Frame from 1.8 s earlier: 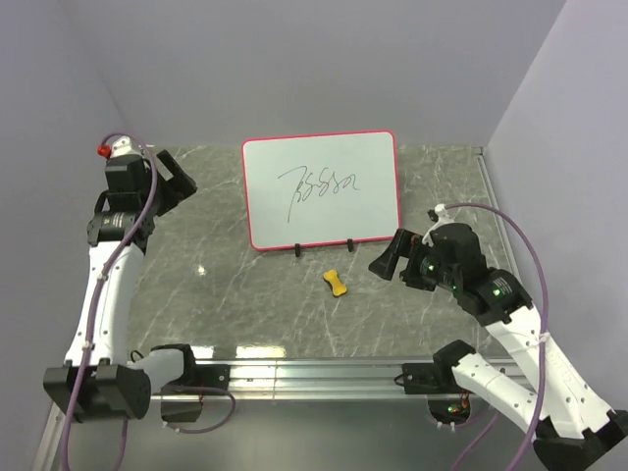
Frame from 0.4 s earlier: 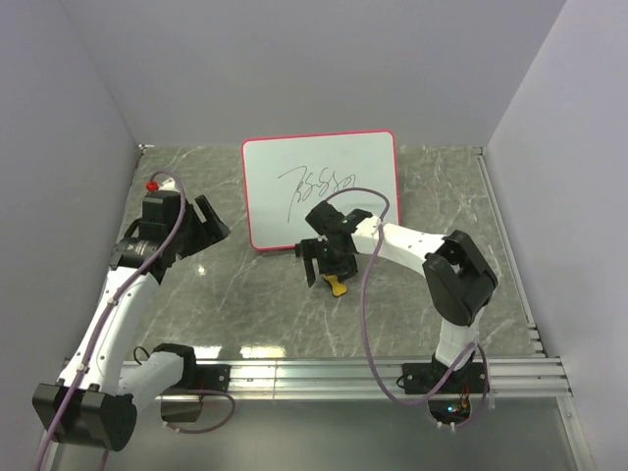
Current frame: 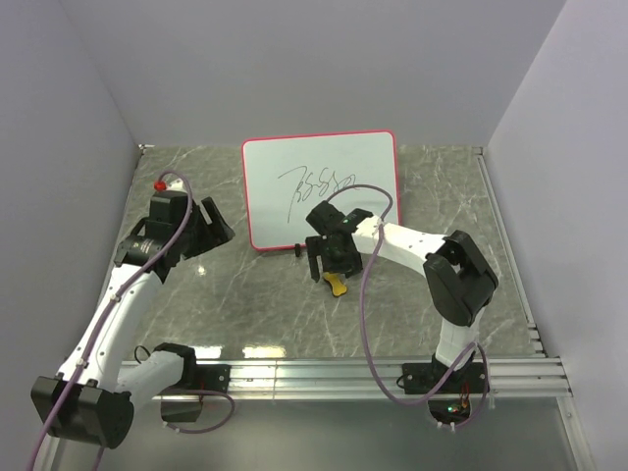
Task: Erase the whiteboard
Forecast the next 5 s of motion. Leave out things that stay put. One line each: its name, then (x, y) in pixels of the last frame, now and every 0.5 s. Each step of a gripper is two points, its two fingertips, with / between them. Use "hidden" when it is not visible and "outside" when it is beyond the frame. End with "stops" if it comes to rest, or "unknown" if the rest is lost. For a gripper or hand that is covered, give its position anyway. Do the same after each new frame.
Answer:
yellow bone-shaped eraser: (335, 283) (335, 283) (342, 280) (339, 264) (330, 224) (319, 201) (303, 189) (287, 181) (287, 172) (289, 178) (290, 182)
robot's left gripper: (207, 244)/(232, 232) (206, 248)/(231, 237) (198, 236)/(224, 224) (231, 182)/(246, 176) (236, 165)/(244, 160) (260, 169)/(264, 165) (271, 193)/(272, 192) (271, 195)/(272, 194) (274, 196)/(275, 195) stops
robot's right gripper: (317, 280)/(345, 276) (329, 283)/(339, 282) (337, 281)/(343, 280) (334, 267)/(341, 267) (324, 216)/(332, 217) (319, 206)/(326, 207) (297, 178)/(304, 180) (274, 179)/(280, 181) (287, 160)/(294, 162) (284, 174)/(291, 175) (280, 182)/(287, 183)

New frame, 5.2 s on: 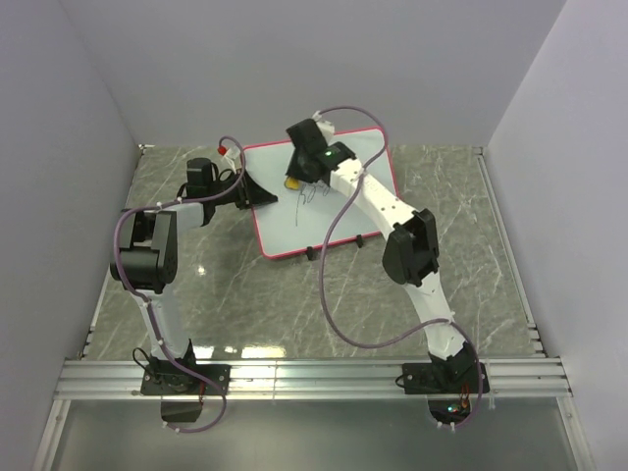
yellow bone-shaped eraser: (295, 178) (321, 164) (305, 204) (311, 200) (330, 171) (319, 196) (321, 190) (321, 184) (318, 190) (319, 189) (340, 162)
robot's right gripper: (293, 174)/(299, 176) (318, 160)/(324, 163) (301, 204)/(307, 206) (304, 198)/(310, 200) (329, 162)/(335, 165) (298, 213)/(304, 215) (329, 171)/(335, 175) (290, 211)/(296, 213) (290, 234)/(296, 237) (313, 188)/(318, 192) (339, 158)/(343, 163)

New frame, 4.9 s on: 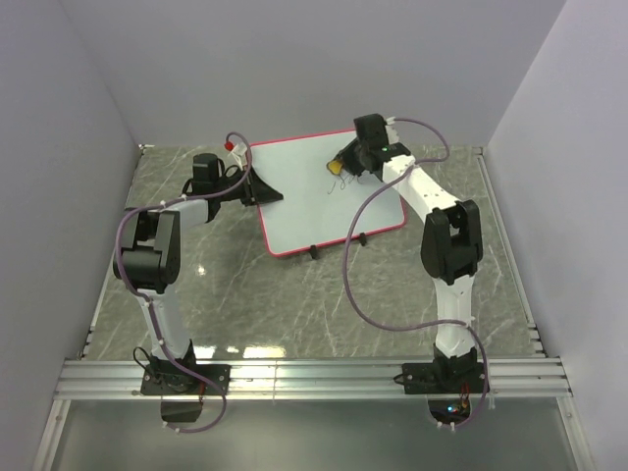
yellow bone-shaped eraser: (339, 162) (345, 162) (336, 188) (353, 163) (361, 171) (318, 188) (326, 187) (342, 183) (319, 192) (362, 187) (329, 195)
robot's right gripper: (337, 160)/(341, 165) (342, 161)/(346, 166) (329, 191)/(333, 195) (359, 157)/(363, 162) (355, 169)/(359, 174) (310, 187)/(314, 191) (373, 181)/(376, 186) (353, 180)/(357, 185) (310, 191)/(314, 195) (367, 184)/(371, 189) (333, 188)/(338, 192)

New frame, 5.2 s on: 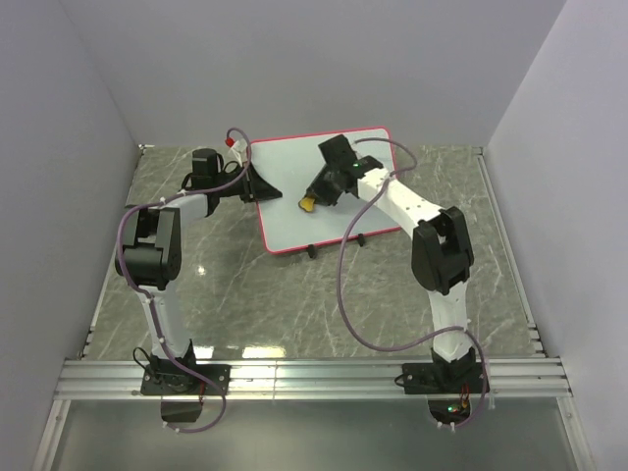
yellow bone-shaped eraser: (312, 199) (359, 205) (403, 221) (416, 231) (413, 237) (395, 231) (360, 206) (331, 189) (327, 203) (350, 227) (386, 260)
robot's left gripper: (280, 195)/(281, 194) (280, 194)/(281, 194) (277, 200)/(280, 200) (273, 210)/(279, 208) (267, 213)/(279, 210) (255, 218)/(271, 214) (237, 229)/(257, 223) (235, 235)/(255, 228) (234, 237)/(255, 229) (234, 237)/(255, 230) (226, 240)/(249, 232)
robot's right gripper: (309, 196)/(314, 200) (355, 203)/(361, 207) (409, 220)/(414, 225) (415, 225)/(421, 229) (419, 243)/(424, 247) (406, 243)/(412, 247) (352, 192)/(358, 195) (320, 184)/(326, 187) (324, 205)/(330, 208) (343, 229)/(349, 233) (381, 259)/(387, 263)

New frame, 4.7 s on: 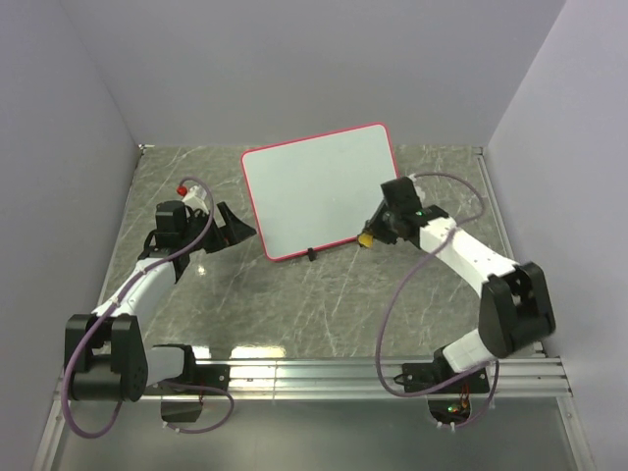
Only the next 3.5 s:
yellow bone-shaped eraser: (370, 235) (397, 278) (395, 270) (386, 269) stops
robot's left gripper: (233, 238)/(254, 230) (218, 241)/(244, 231) (194, 250)/(223, 236) (184, 243)/(214, 227) (178, 254)/(209, 237) (159, 230)/(191, 211) (154, 234)/(186, 217) (154, 226)/(188, 213)
robot's right gripper: (365, 230)/(370, 234) (374, 262)/(400, 280) (379, 246)/(405, 264) (375, 265)/(405, 277) (386, 251)/(413, 256) (403, 238)/(430, 240) (405, 238)/(434, 241) (401, 225)/(432, 230)

